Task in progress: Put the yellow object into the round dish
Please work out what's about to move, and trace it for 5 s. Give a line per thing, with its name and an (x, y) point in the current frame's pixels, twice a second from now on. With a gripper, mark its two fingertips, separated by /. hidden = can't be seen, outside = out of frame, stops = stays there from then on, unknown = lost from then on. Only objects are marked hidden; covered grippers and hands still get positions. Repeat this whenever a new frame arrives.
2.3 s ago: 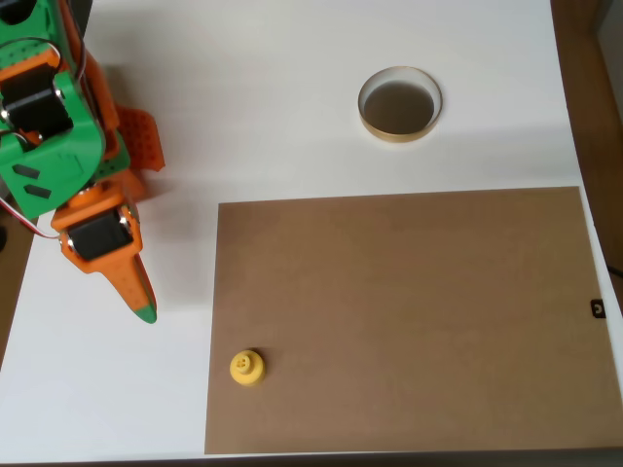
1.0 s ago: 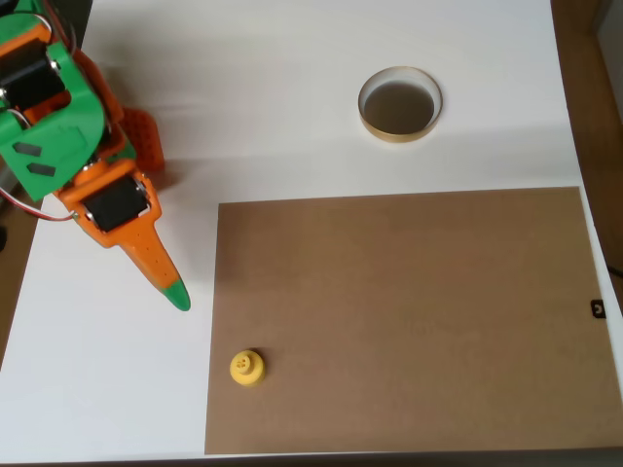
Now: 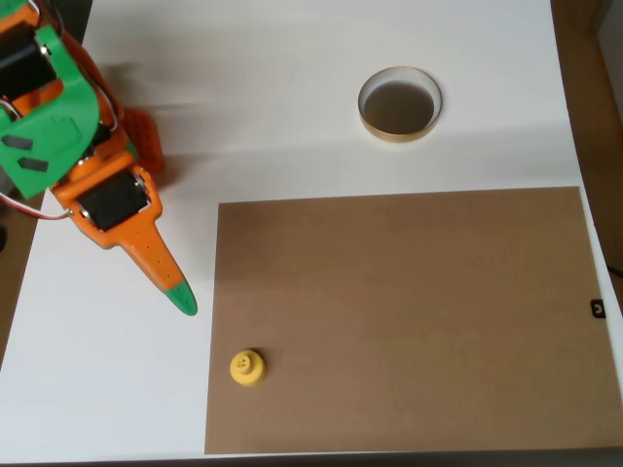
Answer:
gripper: (178, 302)/(193, 317) (176, 307)/(187, 320) (175, 309)/(184, 323) (175, 309)/(185, 323) (177, 308)/(187, 322) (177, 308)/(187, 322) (177, 308)/(188, 322) (195, 313)/(218, 339) (216, 327)/(254, 358) (230, 352)/(270, 392) (241, 351)/(280, 387)

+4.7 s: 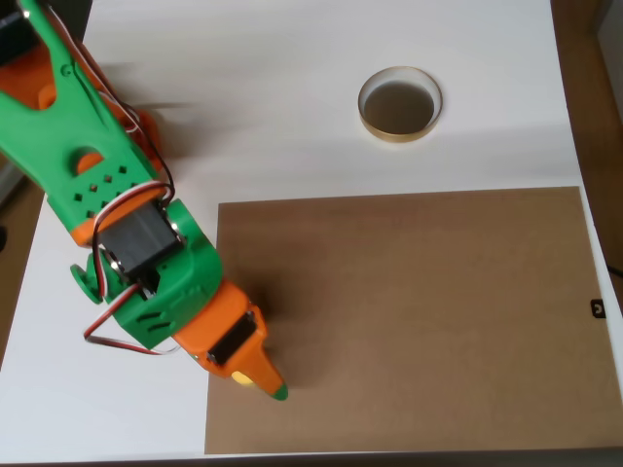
yellow cylindrical peg: (247, 368) (247, 368) (248, 359) (249, 349) (249, 339) (292, 230) (315, 178) (333, 139) (350, 101) (373, 94) (390, 94)
gripper: (236, 353)/(277, 391) (240, 352)/(275, 384) (241, 356)/(267, 380) (232, 360)/(246, 376) (243, 336)/(258, 348) (287, 233)/(307, 235) (306, 164)/(326, 160) (321, 125)/(339, 119) (338, 116)/(355, 109) (365, 106)/(381, 98) (379, 109)/(395, 101)

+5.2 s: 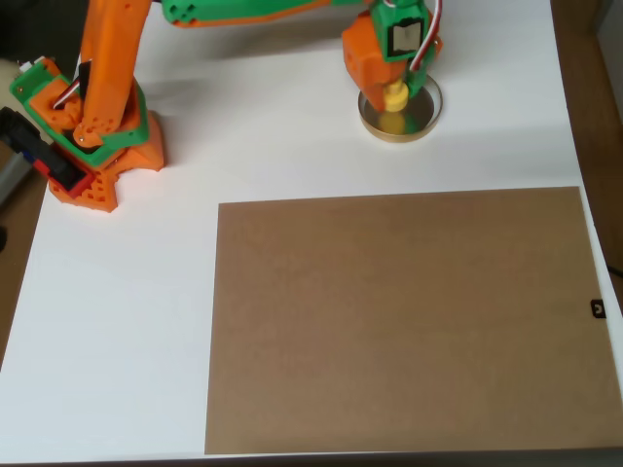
gripper: (385, 108)/(401, 100) (379, 109)/(416, 91) (334, 118)/(374, 98) (275, 224)/(326, 218) (219, 300)/(256, 315) (202, 310)/(233, 330) (157, 300)/(171, 314) (174, 299)/(188, 310) (175, 303)/(189, 318) (179, 305)/(193, 321) (181, 311)/(192, 326)

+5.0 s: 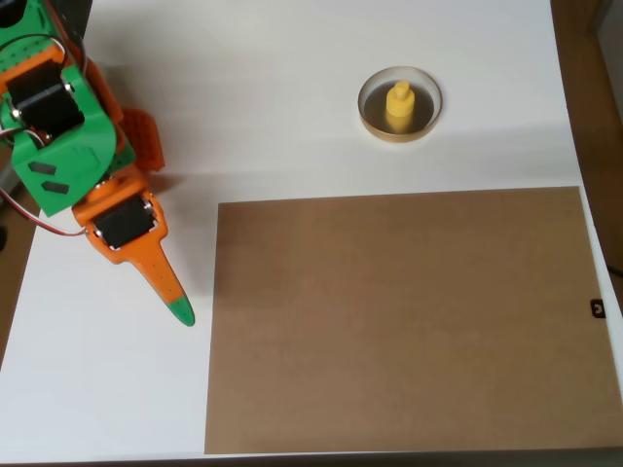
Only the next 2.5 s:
gripper: (180, 312)/(191, 327) (182, 311)/(190, 323) (181, 309)/(183, 313) stops

